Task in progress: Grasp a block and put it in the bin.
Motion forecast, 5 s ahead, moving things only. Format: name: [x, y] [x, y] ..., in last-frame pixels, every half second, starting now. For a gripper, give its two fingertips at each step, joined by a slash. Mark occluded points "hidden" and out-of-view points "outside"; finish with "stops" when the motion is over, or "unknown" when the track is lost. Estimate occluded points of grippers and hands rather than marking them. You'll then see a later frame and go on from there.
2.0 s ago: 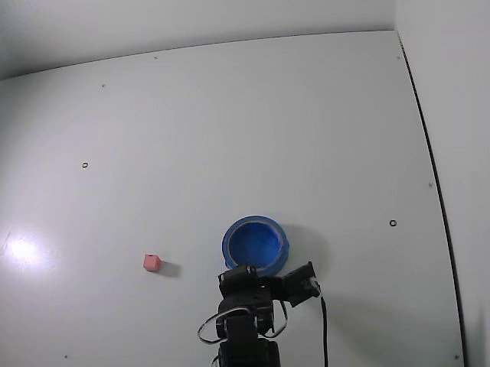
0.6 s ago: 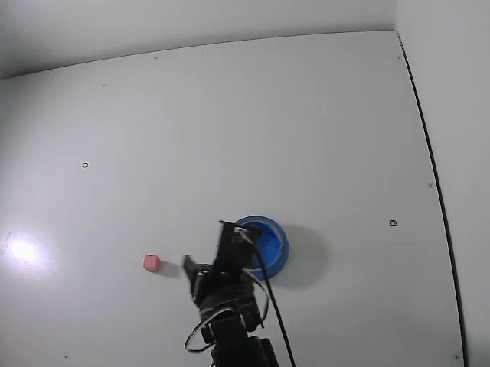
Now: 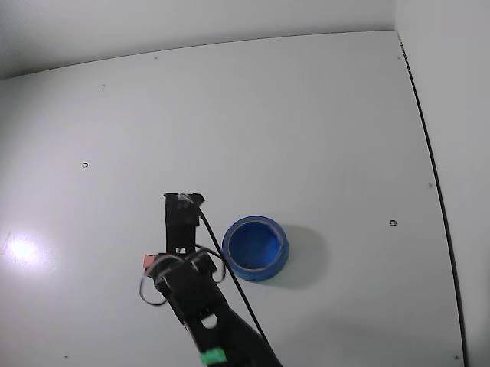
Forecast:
gripper: [184, 267]/[149, 259] [160, 257]/[126, 252] [157, 254]/[125, 250] [159, 257]/[128, 253] [155, 251]/[124, 247] [160, 257]/[129, 253] [160, 257]/[147, 256] [157, 237]/[148, 235] [242, 207]/[233, 200] [261, 247]/[254, 240] [261, 241]/[243, 225]

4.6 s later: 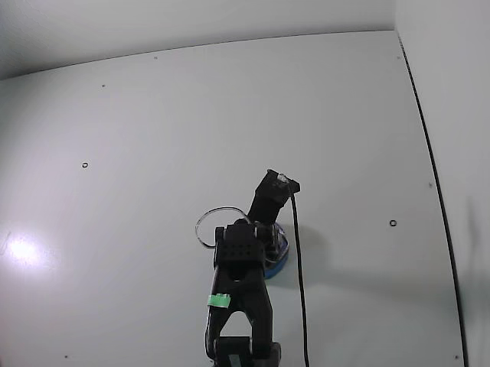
gripper: [261, 247]/[253, 240] [261, 233]/[249, 223] [244, 201]/[242, 198] [253, 240]/[252, 237] [261, 294]/[261, 294] [261, 303]/[261, 303] [254, 303]/[254, 303] stops

